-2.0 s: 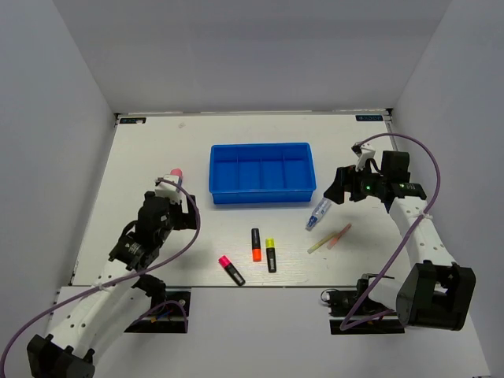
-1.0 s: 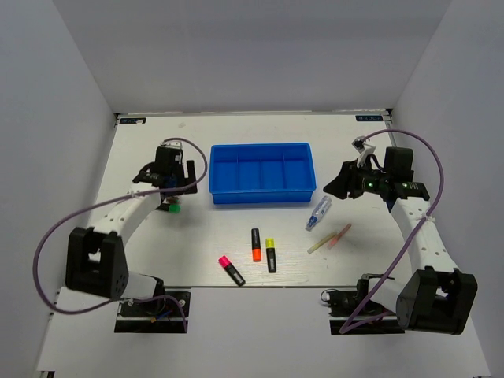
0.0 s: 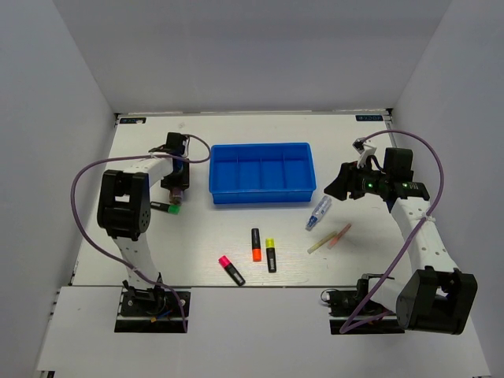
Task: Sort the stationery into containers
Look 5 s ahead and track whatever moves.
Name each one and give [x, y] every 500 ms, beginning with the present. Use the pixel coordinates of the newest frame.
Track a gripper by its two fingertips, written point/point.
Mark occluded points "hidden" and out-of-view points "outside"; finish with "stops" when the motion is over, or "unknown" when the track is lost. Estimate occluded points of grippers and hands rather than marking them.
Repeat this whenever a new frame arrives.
pink-capped clear tube: [176, 187] [179, 169] [209, 163] [224, 165] [227, 171] [230, 175] stops
green-capped black highlighter: [165, 207] [165, 207] [165, 207] [165, 207] [165, 207] [165, 207] [165, 207] [165, 207] [164, 207] [163, 206] [186, 194]
robot's left gripper: [170, 189]/[182, 189] [174, 169]/[186, 168] [208, 155]/[221, 155] [221, 165]/[233, 165] [221, 168]/[233, 168] [218, 168]/[236, 168] [193, 176]/[203, 172] [162, 212]/[170, 200] [163, 215]/[170, 205] [164, 212]/[168, 206] [187, 184]/[193, 180]
robot's right gripper: [325, 189]/[336, 186] [331, 188]/[331, 188] [331, 188]/[331, 188] [331, 188]/[331, 188] [330, 188]/[332, 187] [330, 188]/[334, 187] [330, 189]/[333, 188] [330, 189]/[333, 188] [330, 190]/[333, 189] [330, 191]/[333, 190] [327, 193]/[329, 193]

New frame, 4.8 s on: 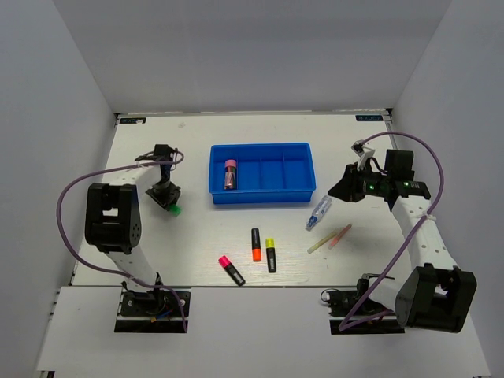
green-capped black highlighter: [168, 204] [228, 170] [250, 171] [248, 179] [247, 180] [247, 180] [247, 180] [247, 180] hidden [247, 180] [247, 180]
yellow-capped black highlighter: [271, 255] [271, 255] [271, 255] [271, 255] [269, 255] [267, 254] [269, 254] [271, 252] [261, 209] [251, 164] [253, 168]
robot's left gripper: [169, 209]/[174, 204] [241, 149]/[248, 148] [248, 175]/[255, 174] [244, 178]/[261, 177] [194, 211]/[219, 208] [176, 251]/[200, 243] [173, 258]/[197, 249] [173, 262]/[197, 253] [185, 261]/[207, 254] [207, 261]/[224, 256] [217, 263]/[236, 257]
robot's right gripper: [329, 192]/[331, 191] [327, 194]/[327, 194] [321, 196]/[335, 192] [315, 198]/[316, 197] [278, 244]/[289, 233] [267, 246]/[278, 239] [262, 251]/[273, 245] [267, 250]/[273, 247] [256, 204]/[261, 200] [245, 159]/[251, 156] [244, 157]/[255, 153]

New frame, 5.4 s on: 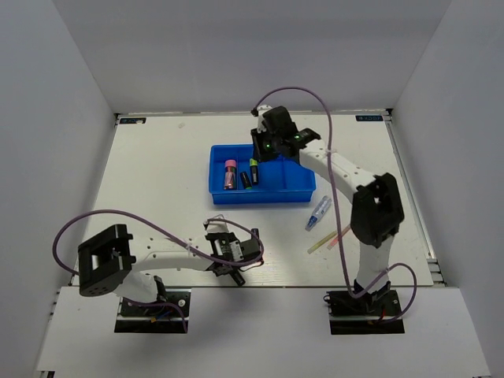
pink-capped black highlighter: [232, 271] [239, 250] [248, 224] [258, 198] [253, 182] [250, 176] stops
robot's left gripper: [225, 265]/[237, 260] [225, 268]/[233, 263] [240, 250]/[248, 247] [253, 195]/[260, 192] [244, 169]/[251, 166] [239, 171]/[252, 166] [185, 199]/[208, 193] [163, 235]/[186, 228] [164, 243]/[187, 235] [170, 244]/[192, 236] [170, 245]/[192, 237]
robot's right gripper: [255, 156]/[258, 156] [286, 161]/[287, 161] [301, 197]/[302, 197] [294, 227]/[307, 218] [293, 230]/[299, 225] [279, 238]/[283, 234] [253, 239]/[262, 233] [248, 241]/[256, 236] [249, 241]/[253, 238] [245, 212]/[246, 211] [249, 238]/[256, 229]

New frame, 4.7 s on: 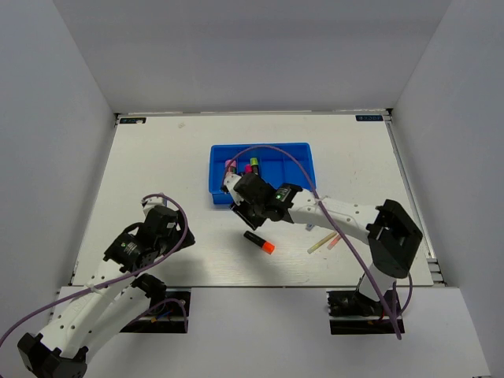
orange-capped black highlighter: [259, 243] [259, 243] [259, 243] [258, 243] [257, 240] [252, 216] [252, 165] [255, 158] [250, 165] [243, 174] [243, 174]
robot's left gripper: [170, 244]/[192, 236] [171, 248]/[193, 239] [171, 248]/[193, 239] [171, 248]/[192, 239] [170, 249]/[192, 241] [170, 249]/[192, 241] [170, 249]/[192, 241] [170, 250]/[192, 241] [175, 248]/[195, 240] [212, 230]/[212, 230] [267, 226]/[285, 234]
robot's right gripper: [247, 222]/[252, 216] [250, 244]/[257, 234] [252, 245]/[257, 238] [252, 245]/[255, 239] [252, 246]/[255, 241] [245, 219]/[248, 214] [244, 161]/[249, 156] [250, 152]/[255, 150] [244, 161]/[252, 159] [252, 164]/[252, 164] [338, 172]/[341, 171]

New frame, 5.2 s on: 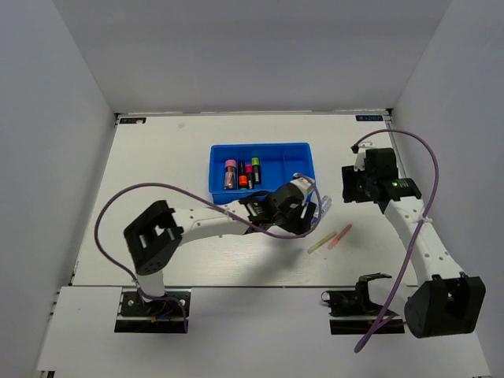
clear bottle with blue tip: [319, 213] [319, 213] hidden [317, 217] [307, 211] [298, 184] hidden [273, 171] stops
robot's left gripper: [292, 219]/[309, 228] [313, 213]/[330, 223] [311, 213]/[327, 222] [318, 211]/[326, 216] [315, 219]/[323, 224] [284, 158]/[293, 159] [273, 161]/[282, 161] [263, 163]/[280, 164] [265, 171]/[273, 172] [218, 220]/[238, 229] [198, 240]/[217, 248]
robot's right gripper: [344, 195]/[359, 193] [347, 194]/[362, 195] [349, 195]/[364, 197] [350, 194]/[364, 196] [359, 195]/[359, 195] [357, 196]/[357, 196] [349, 196]/[359, 197] [343, 198]/[360, 198] [336, 224]/[336, 218] [332, 239]/[331, 238] [326, 239]/[325, 237]

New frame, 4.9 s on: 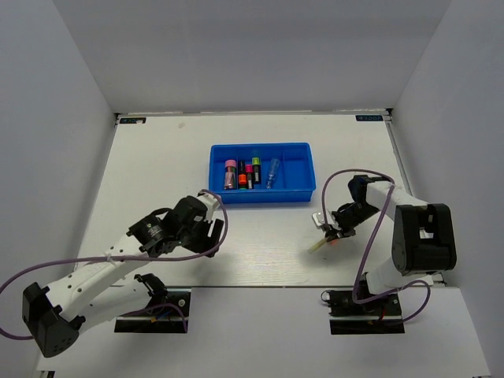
thin yellow pen: [322, 243] [320, 239] [318, 236] [305, 205] [299, 166] [296, 154] [295, 167] [293, 176] stops
robot's left gripper: [198, 239]/[218, 247] [196, 240]/[215, 248] [195, 241]/[214, 248] [198, 243]/[218, 249] [200, 244]/[220, 249] [207, 246]/[226, 251] [231, 235]/[249, 242] [277, 232]/[277, 232] [321, 229]/[336, 237] [328, 231]/[339, 240] [331, 227]/[340, 235]
robot's right gripper: [327, 241]/[326, 238] [325, 240]/[322, 234] [322, 237]/[322, 237] [307, 203]/[307, 203] [301, 164]/[301, 164] [298, 157]/[298, 157] [294, 166]/[301, 165] [308, 165]/[308, 165] [361, 188]/[371, 187] [362, 200]/[374, 199] [364, 201]/[378, 202]

